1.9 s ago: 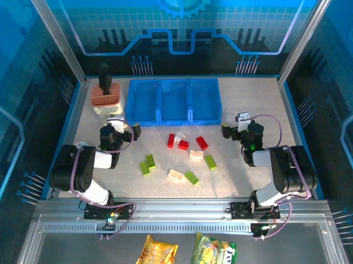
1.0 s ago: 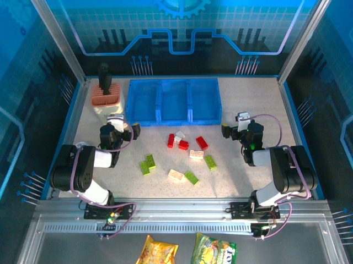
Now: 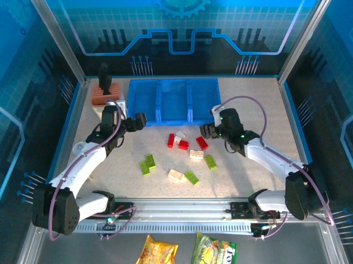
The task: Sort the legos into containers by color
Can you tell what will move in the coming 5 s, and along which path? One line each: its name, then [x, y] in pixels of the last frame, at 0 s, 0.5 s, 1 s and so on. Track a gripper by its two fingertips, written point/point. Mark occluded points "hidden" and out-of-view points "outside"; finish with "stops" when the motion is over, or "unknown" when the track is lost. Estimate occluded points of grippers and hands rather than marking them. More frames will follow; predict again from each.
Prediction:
red lego brick: [202, 143] hidden hidden hidden hidden hidden hidden hidden [202, 112] stops
robot's left gripper: [124, 119]/[142, 117] [129, 127]/[147, 127] [128, 129]/[147, 131] [128, 129]/[147, 131] [128, 129]/[147, 131] [128, 129]/[146, 131] [128, 128]/[146, 131] [128, 128]/[146, 131] [128, 129]/[146, 131] [128, 131]/[146, 133] [133, 141]/[150, 141]
robot's right gripper: [204, 127]/[219, 122] [197, 146]/[207, 141] [199, 146]/[208, 142] [201, 146]/[206, 144] [202, 145]/[207, 143] [203, 128]/[208, 127] [204, 115]/[209, 115] [201, 111]/[206, 111] [199, 112]/[206, 111] [199, 112]/[207, 111] [203, 127]/[211, 125]

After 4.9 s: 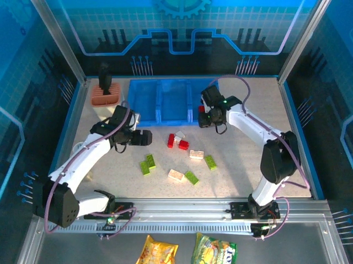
green lego brick: [151, 161] [151, 161] [151, 161] [151, 161] [152, 162] [154, 155] [158, 144] [162, 134] [166, 123] [171, 112] [174, 108]
robot's left gripper: [131, 139]/[149, 139] [139, 155]/[153, 153] [142, 158]/[153, 156] [146, 156]/[156, 154] [149, 158]/[157, 156] [149, 159]/[156, 159] [150, 154]/[156, 153] [157, 136]/[162, 136] [165, 114]/[170, 113] [172, 100]/[177, 100] [172, 105]/[177, 105]
robot's right gripper: [202, 124]/[210, 122] [205, 134]/[213, 133] [206, 136]/[214, 135] [206, 135]/[214, 133] [207, 136]/[215, 135] [207, 136]/[215, 135] [208, 136]/[216, 134] [209, 135]/[217, 133] [211, 138]/[218, 136] [213, 139]/[220, 138] [213, 139]/[221, 138]

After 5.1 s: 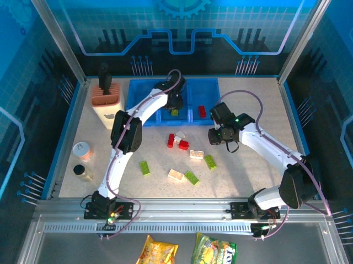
robot's left gripper: [172, 107]/[177, 107] [171, 106]/[179, 105] [166, 104]/[175, 103] [148, 130]/[157, 129] [157, 151]/[166, 151] [166, 172]/[183, 176] [165, 175]/[182, 182] [167, 174]/[180, 180] [166, 170]/[178, 175] [146, 147]/[158, 147] [140, 117]/[152, 115]

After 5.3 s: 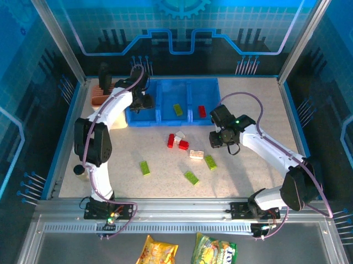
robot's left gripper: [138, 108]/[149, 107] [140, 110]/[150, 109] [138, 111]/[151, 110] [136, 103]/[148, 101] [131, 125]/[144, 124] [131, 125]/[145, 125] [131, 125]/[145, 125] [131, 125]/[144, 125] [131, 123]/[144, 123] stops
robot's right gripper: [214, 143]/[222, 141] [214, 143]/[222, 141] [214, 143]/[222, 141] [213, 144]/[220, 142] [211, 155]/[218, 153] [207, 163]/[215, 161] [207, 165]/[213, 163] [208, 164]/[213, 163] [193, 144]/[198, 142] [172, 125]/[177, 123] [167, 114]/[171, 113]

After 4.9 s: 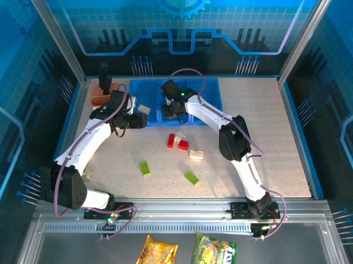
robot's left gripper: [130, 121]/[144, 121] [130, 122]/[143, 122] [130, 122]/[143, 122] [131, 130]/[144, 129] [129, 138]/[143, 137] [125, 137]/[139, 136] stops
robot's right gripper: [167, 116]/[172, 115] [168, 114]/[173, 113] [168, 115]/[175, 114] [170, 113]/[177, 111] [180, 134]/[188, 131] [178, 142]/[190, 142] [178, 145]/[190, 146] [179, 147]/[189, 148] [180, 147]/[189, 148] [183, 143]/[191, 143] [201, 135]/[209, 134]

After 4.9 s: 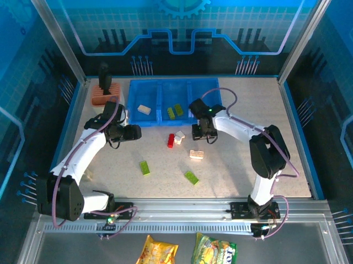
robot's left gripper: [125, 136]/[138, 135] [125, 136]/[138, 135] [125, 136]/[138, 135] [125, 136]/[138, 135] [125, 136]/[138, 135] [127, 137]/[140, 135] [138, 137]/[151, 136] [155, 137]/[167, 138] [164, 142]/[174, 143] [167, 144]/[172, 145] [169, 141]/[173, 142]
robot's right gripper: [197, 138]/[205, 137] [201, 113]/[209, 112] [198, 102]/[206, 101] [198, 104]/[206, 103] [198, 104]/[208, 103] [200, 108]/[210, 107] [199, 131]/[209, 129] [204, 140]/[214, 139] [205, 141]/[215, 140] [206, 141]/[216, 141] [196, 137]/[205, 140]

